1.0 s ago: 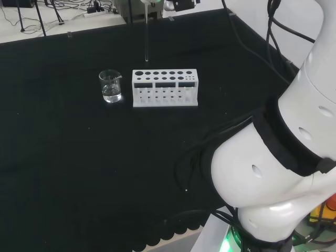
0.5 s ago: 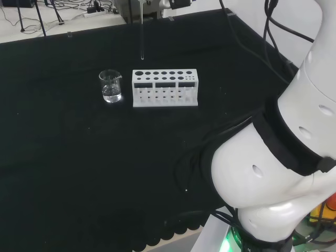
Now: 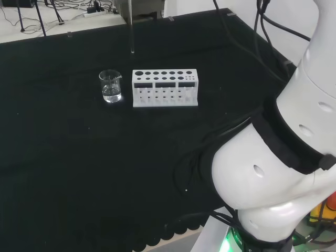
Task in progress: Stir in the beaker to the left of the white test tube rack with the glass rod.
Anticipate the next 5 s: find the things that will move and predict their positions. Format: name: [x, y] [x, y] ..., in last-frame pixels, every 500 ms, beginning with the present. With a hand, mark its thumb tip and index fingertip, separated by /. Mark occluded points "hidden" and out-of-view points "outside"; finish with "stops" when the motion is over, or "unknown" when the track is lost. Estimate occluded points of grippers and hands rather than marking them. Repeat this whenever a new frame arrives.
glass rod: [131, 20] [116, 25] [107, 30] [101, 36] [103, 45] [106, 58] [105, 62] [106, 61] [112, 63] [109, 66] [105, 66]
five-fingered robot hand: outside outside outside [98, 10]/[93, 6] [101, 17]/[97, 13] [105, 32]/[100, 27] [104, 37]/[98, 32] [105, 36]/[100, 31] [111, 38]/[106, 33] [108, 41]/[103, 36] [105, 41]/[99, 36]

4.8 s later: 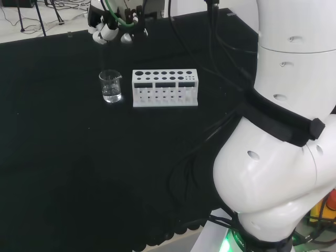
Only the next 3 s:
glass rod: [103, 66] [109, 65] [112, 64] [104, 65] [107, 63] [109, 64] [102, 67]
five-fingered robot hand: [102, 41]/[97, 37] [109, 40]/[103, 35] [112, 39]/[106, 34] [102, 40]/[97, 35] [106, 38]/[100, 33] [108, 39]/[103, 34] [100, 42]/[95, 37]

